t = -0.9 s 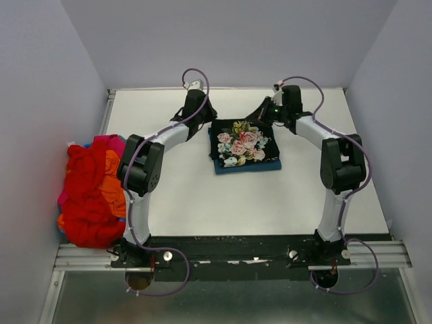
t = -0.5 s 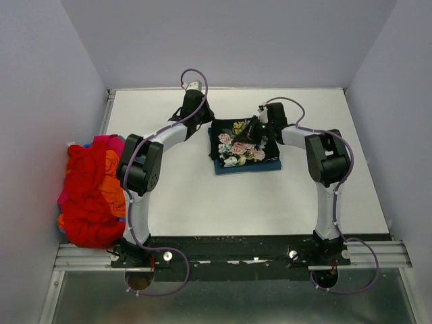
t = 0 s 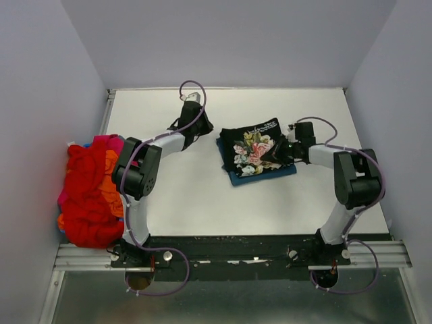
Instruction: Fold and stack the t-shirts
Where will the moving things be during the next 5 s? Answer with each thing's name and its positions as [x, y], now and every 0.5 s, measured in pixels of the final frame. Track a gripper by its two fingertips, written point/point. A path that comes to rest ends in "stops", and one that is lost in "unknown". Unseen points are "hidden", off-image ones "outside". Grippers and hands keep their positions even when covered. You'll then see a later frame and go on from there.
black floral t-shirt: [255, 148] [261, 154] [264, 157] [266, 156] [284, 164] [303, 174] [305, 177] [307, 179] stops
folded blue t-shirt: [256, 157] [260, 163] [262, 166] [263, 166] [279, 175] [297, 186] [300, 187] [303, 189] stops
robot's left gripper: [213, 126]/[213, 126] [230, 132]/[230, 132] [236, 109]/[236, 109] [234, 121]/[234, 121] [239, 128]/[239, 128] [253, 141]/[253, 141] [256, 144]/[257, 144] [277, 148]/[277, 148] [273, 160]/[273, 160] [269, 152]/[269, 152] [279, 159]/[279, 159]
robot's right gripper: [262, 158]/[262, 158] [280, 169]/[282, 171] [279, 178]/[287, 188] [277, 181]/[278, 182] [301, 185]/[301, 185] [326, 207]/[326, 207] [333, 200]/[334, 212] [312, 197]/[312, 197] [304, 207]/[304, 207] [308, 200]/[308, 200] [303, 212]/[303, 212]

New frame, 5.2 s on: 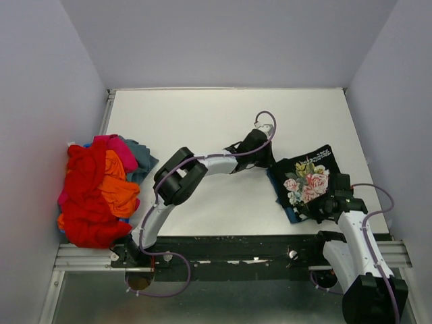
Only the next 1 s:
robot's left gripper: [275, 162]/[275, 162] [266, 157]/[266, 157] [198, 155]/[219, 156]
robot's right gripper: [303, 211]/[303, 211] [297, 181]/[300, 184] [280, 153]/[295, 157]

